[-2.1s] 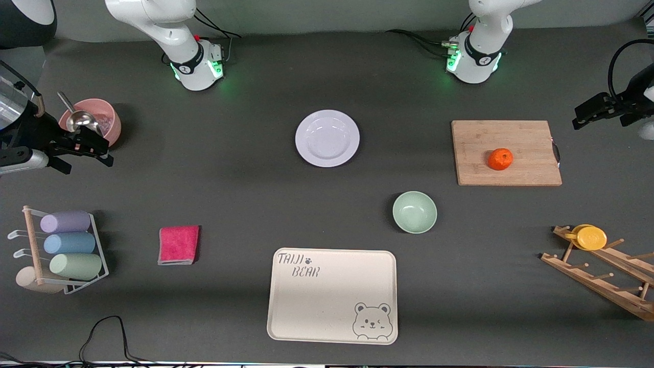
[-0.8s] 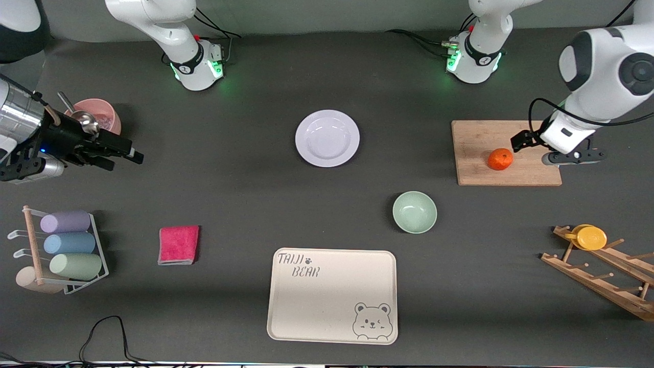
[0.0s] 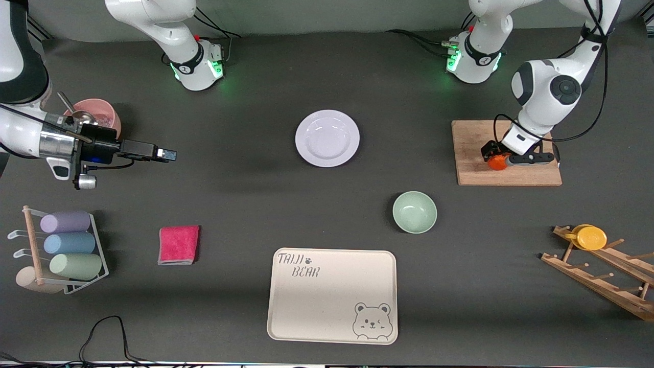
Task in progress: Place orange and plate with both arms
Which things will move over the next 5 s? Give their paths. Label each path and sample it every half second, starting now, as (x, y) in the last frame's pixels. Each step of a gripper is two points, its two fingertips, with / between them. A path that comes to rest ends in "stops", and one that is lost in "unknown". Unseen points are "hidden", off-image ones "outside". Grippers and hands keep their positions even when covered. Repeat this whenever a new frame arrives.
orange: (498, 160) (496, 160) (491, 154) (452, 133) (375, 115) (358, 121) (341, 128) (327, 134) (323, 137) stops
robot's left gripper: (486, 160)/(512, 158) (485, 162)/(506, 160) (488, 155)/(507, 154) (446, 134)/(469, 131) (353, 115)/(373, 107) (320, 122)/(338, 115) (317, 129)/(334, 122) (315, 134)/(338, 124) (317, 135)/(341, 124) (353, 141)/(381, 130) (425, 154)/(462, 148)
robot's right gripper: (170, 159)/(177, 157) (199, 176)/(197, 174) (213, 177)/(209, 174) (223, 173)/(218, 168) (231, 165)/(228, 159) (247, 162)/(244, 153) (256, 161)/(256, 153) (272, 158)/(272, 150) (280, 154)/(280, 146) (289, 150)/(291, 142) (291, 150)/(294, 141)

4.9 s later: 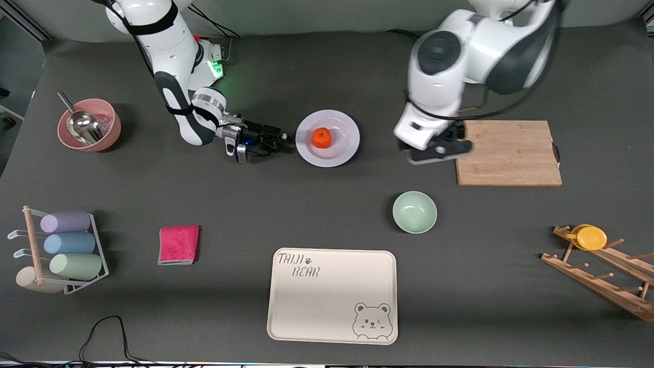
orange: (322, 138) (322, 138) (323, 138) (324, 137) (325, 139) (322, 160) (314, 194) (308, 231) (310, 263) (311, 289) (316, 288)
pale lavender plate: (327, 138) (327, 138) (328, 138) (330, 137) (331, 139) (328, 160) (321, 195) (316, 230) (318, 260) (320, 283) (324, 283)
robot's left gripper: (412, 151)/(447, 145) (508, 143)/(550, 139) (546, 128)/(589, 125) (560, 121)/(602, 117) (561, 115)/(604, 112) (555, 118)/(598, 115) (553, 120)/(595, 118) stops
robot's right gripper: (291, 150)/(294, 141) (297, 149)/(299, 140) (304, 148)/(306, 139) (308, 148)/(309, 145) (309, 147)/(309, 146) (307, 166)/(307, 166) (293, 204)/(293, 203) (284, 249)/(283, 249) (282, 291)/(282, 291) (292, 292)/(292, 292) (296, 292)/(297, 292)

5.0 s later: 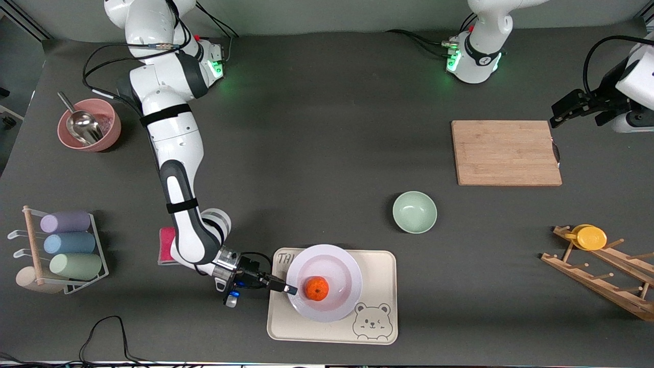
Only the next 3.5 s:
robot's right gripper: (296, 292)/(297, 292) (291, 293)/(293, 296) (272, 300)/(277, 302) (247, 300)/(259, 297) (210, 266)/(231, 260) (158, 212)/(187, 205) (105, 183)/(138, 178) (76, 174)/(111, 170)

